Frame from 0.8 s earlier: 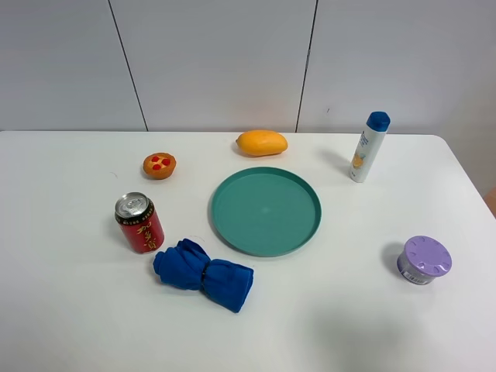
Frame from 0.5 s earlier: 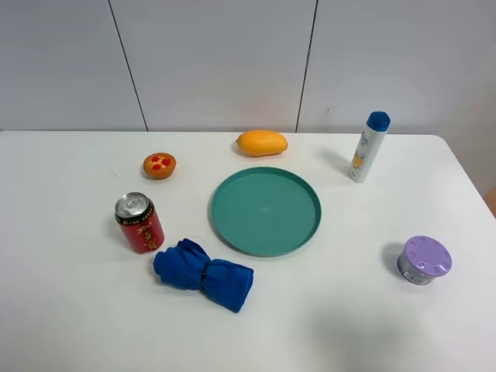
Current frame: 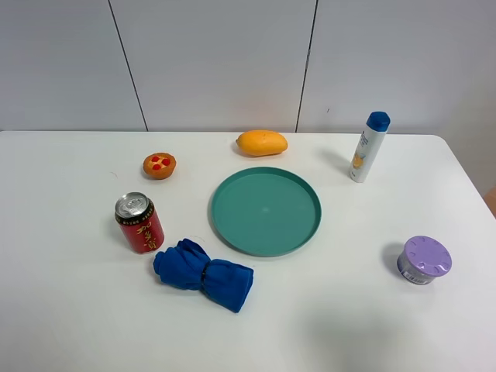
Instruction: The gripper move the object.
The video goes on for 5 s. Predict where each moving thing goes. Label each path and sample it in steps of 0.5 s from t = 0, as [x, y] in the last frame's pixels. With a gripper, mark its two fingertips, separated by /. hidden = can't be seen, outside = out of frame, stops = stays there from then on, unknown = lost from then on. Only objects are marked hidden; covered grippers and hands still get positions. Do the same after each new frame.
black robot gripper: outside [466, 265]/[494, 256] [456, 180]/[494, 166] [424, 136]/[486, 120] [390, 109]/[445, 105] [362, 116]/[409, 118] [349, 125]/[394, 125] [349, 135]/[393, 133] [351, 139]/[389, 138] [358, 138]/[384, 134] [360, 131]/[378, 126]

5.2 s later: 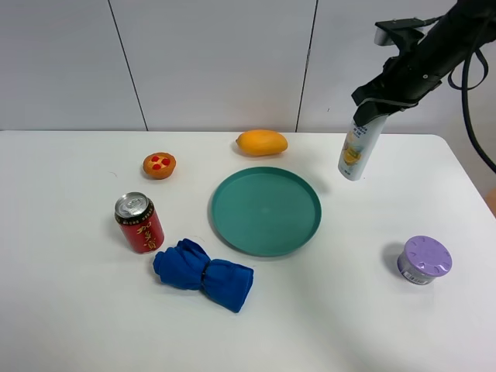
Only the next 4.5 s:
white shampoo bottle with blue cap: [361, 141] [318, 182] [291, 226] [285, 241] [284, 239] [288, 243] [292, 246] stops
black robot gripper: [357, 125]/[374, 119] [310, 169]/[320, 157] [284, 223]/[291, 204] [281, 243]/[287, 222] [281, 243]/[287, 222] [281, 249]/[283, 218] [284, 217]/[290, 167] [287, 140]/[310, 71] outside outside

